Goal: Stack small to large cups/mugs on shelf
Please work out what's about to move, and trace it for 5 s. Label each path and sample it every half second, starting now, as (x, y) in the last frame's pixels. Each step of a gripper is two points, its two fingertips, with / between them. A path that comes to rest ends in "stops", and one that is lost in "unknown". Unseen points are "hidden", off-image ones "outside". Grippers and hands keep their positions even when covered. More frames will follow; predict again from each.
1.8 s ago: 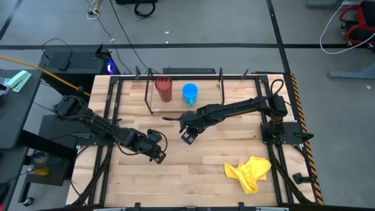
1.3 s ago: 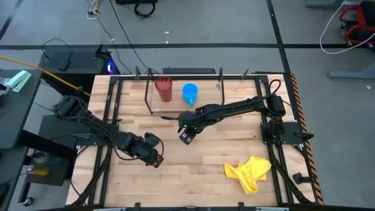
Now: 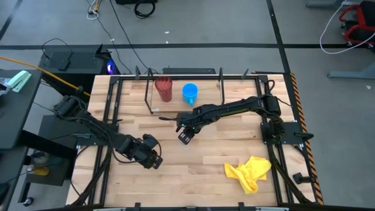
clear plastic cup: (183, 138) (190, 123) (197, 109) (203, 96) (208, 93) stops
robot's right gripper: (187, 135)/(190, 132) (189, 132)/(189, 132) (197, 118)/(197, 118) (210, 88)/(210, 88) (213, 80)/(213, 80) (211, 86)/(211, 86) (211, 86)/(211, 86) (211, 87)/(212, 87) (211, 87)/(212, 87) (211, 87)/(212, 86) (209, 82)/(211, 81)

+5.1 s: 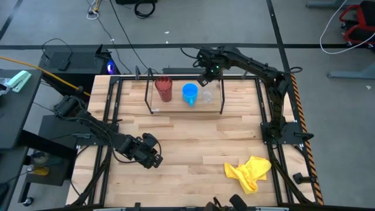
robot's left gripper: (157, 152)/(157, 153) (157, 153)/(157, 154) (158, 156)/(158, 157) (158, 157)/(158, 157) (157, 156)/(157, 156) (157, 156)/(158, 156) (158, 155)/(158, 156) (159, 152)/(159, 152) (159, 151)/(160, 151) (160, 142)/(161, 142) (143, 114)/(143, 114)
robot's right gripper: (207, 80)/(209, 79) (177, 77)/(179, 75) (150, 65)/(151, 63) (146, 71)/(147, 70) (145, 69)/(146, 67) (142, 75)/(143, 73) (153, 74)/(154, 72) (175, 93)/(176, 90) (215, 92)/(216, 89) (237, 109)/(236, 107) (256, 100)/(253, 98)

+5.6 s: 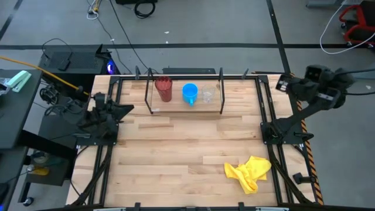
robot's left gripper: (134, 106)/(134, 107) (132, 108)/(132, 109) (121, 110)/(121, 110) (129, 117)/(129, 117) (135, 124)/(135, 125) (140, 141)/(140, 142) (142, 138)/(142, 138) stops
robot's right gripper: (290, 88)/(286, 87) (301, 85)/(297, 84) (301, 98)/(297, 96) (289, 105)/(285, 104) (257, 118)/(254, 116) (241, 128)/(240, 125) (235, 124)/(234, 122) (234, 118)/(234, 115) stops

